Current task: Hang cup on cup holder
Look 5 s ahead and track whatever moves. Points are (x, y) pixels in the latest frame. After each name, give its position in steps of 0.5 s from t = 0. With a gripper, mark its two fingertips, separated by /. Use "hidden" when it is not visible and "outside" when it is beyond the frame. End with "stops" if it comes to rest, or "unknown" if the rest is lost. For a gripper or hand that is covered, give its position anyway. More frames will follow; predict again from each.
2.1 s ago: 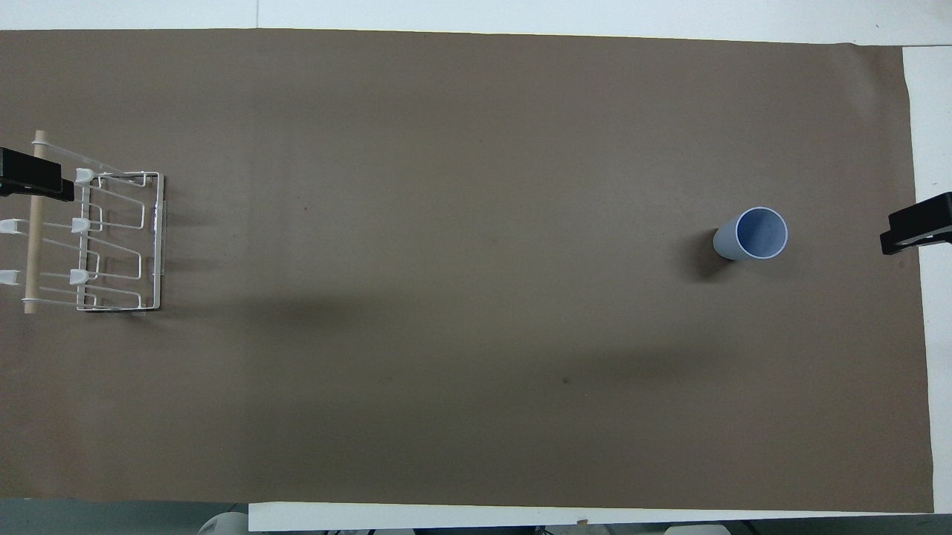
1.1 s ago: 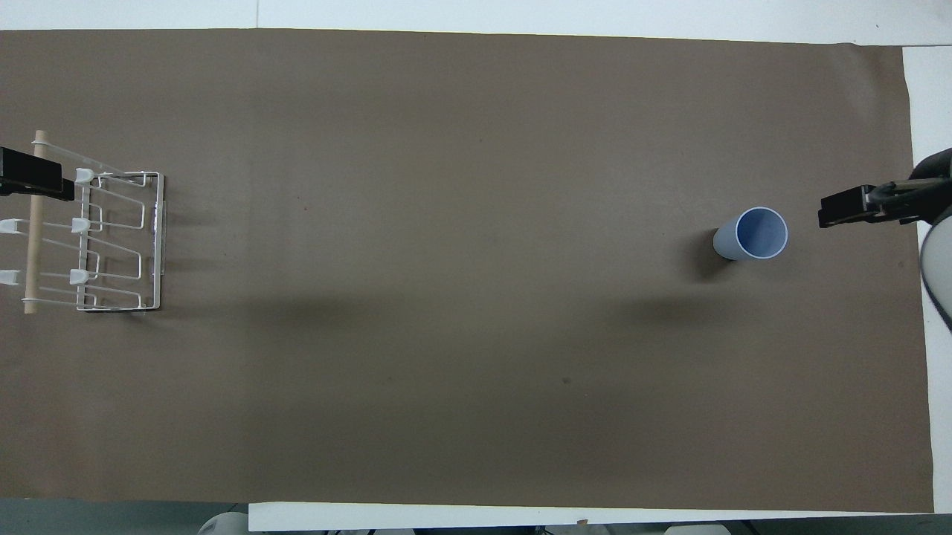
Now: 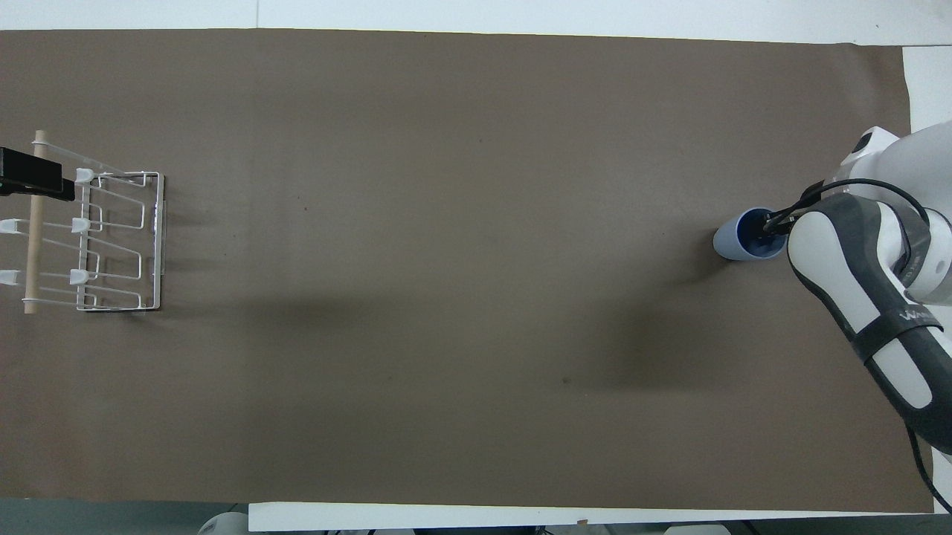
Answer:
blue plastic cup: (751, 235) (752, 229) (655, 220) (496, 214) (400, 210) (391, 222) stops
robot's left gripper: (62, 190)/outside (62, 190)/outside (62, 190)/outside (62, 190)/outside (62, 193)/outside (156, 183)/(91, 221) (273, 165)/(244, 234) (333, 174)/(322, 247) (368, 187)/(364, 259) (390, 184)/(391, 254) (406, 198)/(406, 255)
robot's right gripper: (785, 225)/(752, 232) (771, 225)/(768, 226) (688, 219)/(686, 219) (498, 223)/(496, 221) (421, 233)/(420, 230) (414, 242)/(413, 240) stops

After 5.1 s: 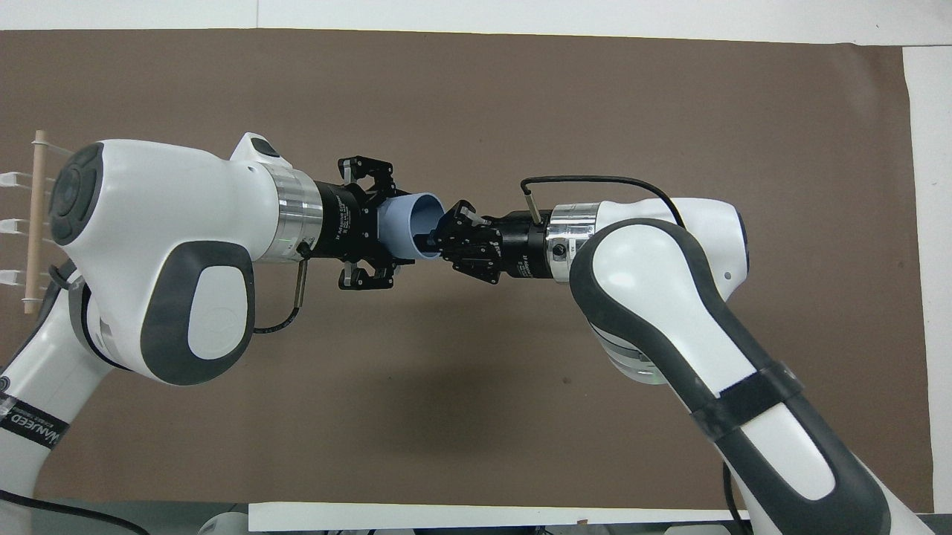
blue plastic cup: (397, 226) (388, 227) (298, 219) (177, 173) (53, 116) (37, 121) (32, 135) (32, 144) (52, 157) (59, 160) hidden
robot's left gripper: (406, 198)/(406, 255) (399, 199)/(400, 255) (303, 191)/(296, 244) (169, 158)/(147, 208) (72, 105)/(29, 148) (57, 110)/(21, 153) (55, 122)/(26, 167) (54, 127)/(26, 172) (72, 138)/(45, 181) (79, 134)/(45, 186) (77, 116)/(41, 171)
robot's right gripper: (418, 247)/(416, 245) (467, 238)/(446, 206) (646, 227)/(603, 206) (817, 204)/(753, 198) outside/(887, 217) outside/(880, 231) stops

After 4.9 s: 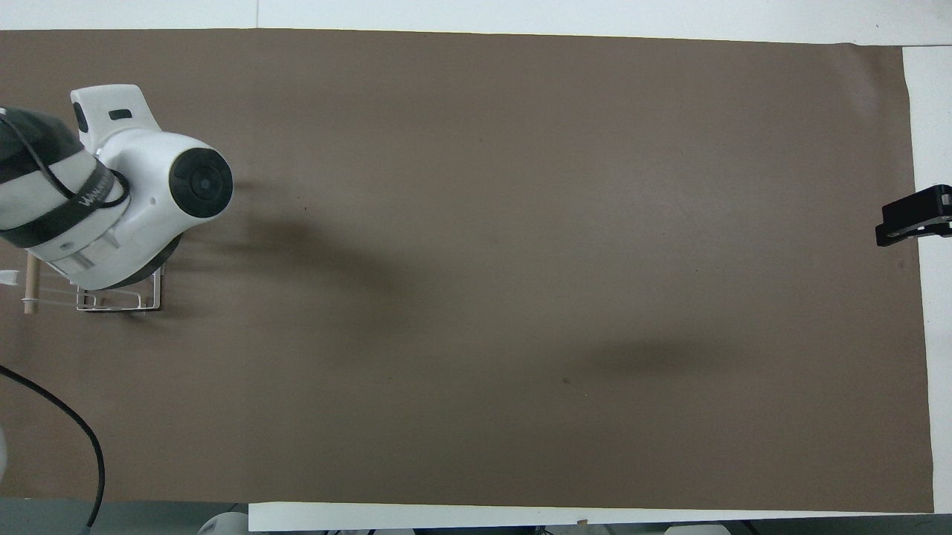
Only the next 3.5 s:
robot's left gripper: (78, 123)/(43, 178) (87, 108)/(44, 163) (122, 156)/(62, 201) (109, 195)/(29, 211) (73, 180)/outside (66, 164)/outside (59, 164)/outside (44, 167)/outside

